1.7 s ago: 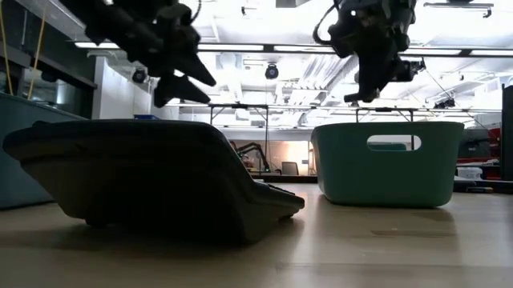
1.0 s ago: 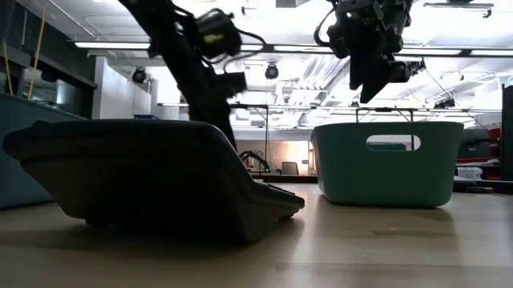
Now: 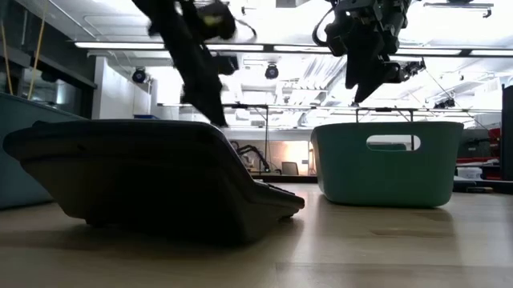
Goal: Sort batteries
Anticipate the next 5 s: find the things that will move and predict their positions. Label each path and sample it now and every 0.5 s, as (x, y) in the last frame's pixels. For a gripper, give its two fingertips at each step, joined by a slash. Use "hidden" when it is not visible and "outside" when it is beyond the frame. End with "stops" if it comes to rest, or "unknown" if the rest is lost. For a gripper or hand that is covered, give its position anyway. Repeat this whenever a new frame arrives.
robot's left gripper: (226, 119)/(226, 119) (54, 46)/(54, 46) (62, 91)/(66, 75) (109, 155)/(126, 149) (109, 190)/(123, 190) (155, 96)/(157, 94) outside (138, 69)/(136, 46) (207, 147)/(182, 151) (213, 179)/(184, 183) (209, 182)/(208, 182)
robot's right gripper: (351, 90)/(359, 102) (327, 84)/(334, 96) (322, 82)/(329, 95) (321, 82)/(329, 95) (320, 82)/(327, 95) (320, 83)/(327, 95) (317, 80)/(324, 93) (311, 63)/(317, 80) (302, 49)/(306, 69) (298, 53)/(304, 71) (298, 52)/(304, 71)

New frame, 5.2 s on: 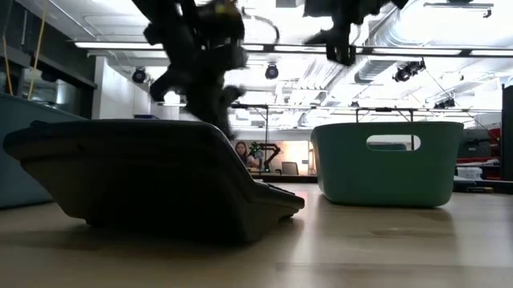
robot's left gripper: (230, 133)/(230, 133) (322, 71)/(322, 70) (303, 86)/(303, 84) (198, 163)/(207, 161) (206, 173)/(216, 171) (195, 166)/(196, 166) (168, 102)/(169, 101) (54, 154)/(60, 155) (32, 170)/(43, 176) (17, 172)/(23, 176) (14, 160)/(14, 160)
robot's right gripper: (302, 26)/(305, 49) outside/(311, 0) outside/(311, 2) outside/(312, 8) outside/(312, 9) outside/(312, 12) (310, 2)/(313, 20) (297, 23)/(301, 40) (284, 31)/(288, 48) (285, 28)/(288, 46) (287, 33)/(289, 49)

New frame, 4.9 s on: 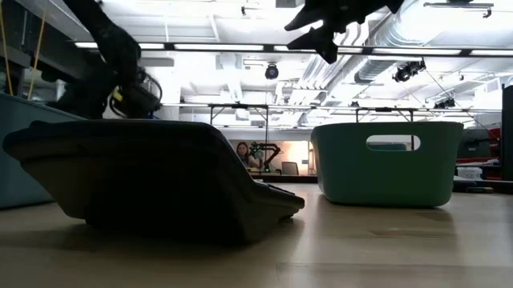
robot's left gripper: (22, 155)/(22, 155) outside (63, 161)/(63, 161) (109, 139)/(109, 139) (83, 159)/(86, 163) (85, 178)/(87, 181) (110, 140)/(110, 140) outside (95, 75)/(86, 52) (209, 131)/(185, 131) (200, 188)/(168, 192)
robot's right gripper: (287, 31)/(288, 48) (294, 38)/(295, 55) (294, 40)/(296, 56) (294, 39)/(296, 56) (289, 34)/(291, 51) (288, 36)/(291, 53) (287, 37)/(291, 54) (288, 38)/(292, 55) (288, 38)/(292, 55) (290, 40)/(294, 57) (290, 42)/(294, 58)

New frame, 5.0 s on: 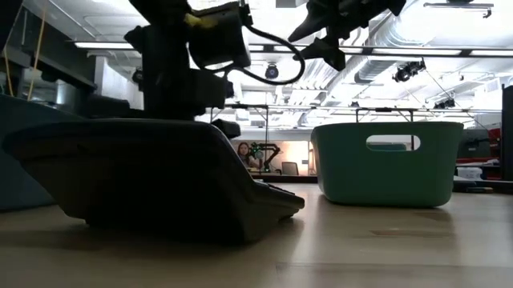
robot's left gripper: (200, 188)/(168, 192) (212, 138)/(210, 138) (109, 47)/(108, 44) (67, 78)/(46, 59) (240, 85)/(232, 78) (275, 142)/(270, 132) (251, 201)/(245, 205) (239, 129)/(239, 129) (149, 58)/(149, 57) (103, 94)/(99, 87) (175, 51)/(177, 39)
robot's right gripper: (290, 42)/(294, 58) (290, 43)/(294, 59) (290, 44)/(294, 59) (290, 44)/(294, 59) (293, 23)/(295, 44) (298, 29)/(300, 50) (301, 32)/(302, 52) (299, 36)/(301, 55) (297, 37)/(299, 55) (294, 35)/(296, 53) (249, 102)/(257, 113)

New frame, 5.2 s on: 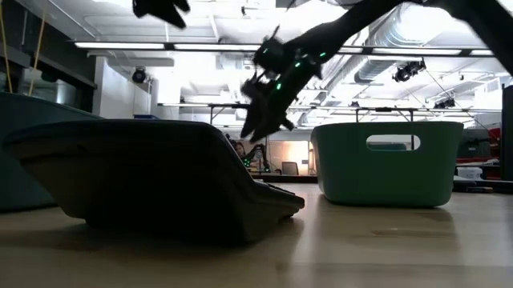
robot's left gripper: (185, 19)/(189, 4) outside outside outside outside outside outside outside outside (230, 61)/(235, 44) (241, 153)/(240, 154)
robot's right gripper: (242, 133)/(250, 138) (253, 175)/(260, 175) (264, 180)/(265, 180) (269, 196)/(273, 195) (266, 158)/(267, 159) (181, 49)/(181, 52) (73, 28)/(77, 36) (73, 9)/(93, 49) (221, 81)/(228, 90) (334, 45)/(341, 57) (358, 15)/(366, 37)

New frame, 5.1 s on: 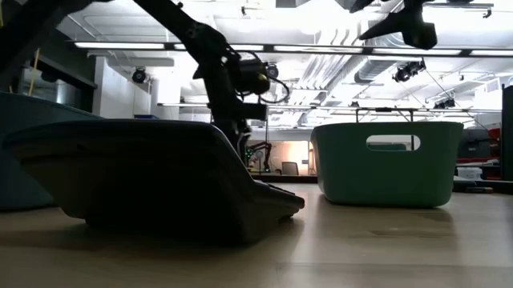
robot's left gripper: (245, 157)/(242, 159) (247, 177)/(239, 180) (240, 149)/(240, 149) (190, 26)/(190, 25) (60, 68)/(54, 61) (55, 140)/(48, 135) (67, 185)/(67, 185) (157, 169)/(157, 169) (190, 56)/(190, 56) (132, 26)/(132, 25) (147, 41)/(147, 41)
robot's right gripper: (353, 17)/(361, 40) (340, 16)/(349, 39) (336, 7)/(344, 32) outside/(338, 22) outside/(334, 15) outside/(334, 15) outside/(333, 16) outside/(332, 14) outside/(333, 13) outside outside

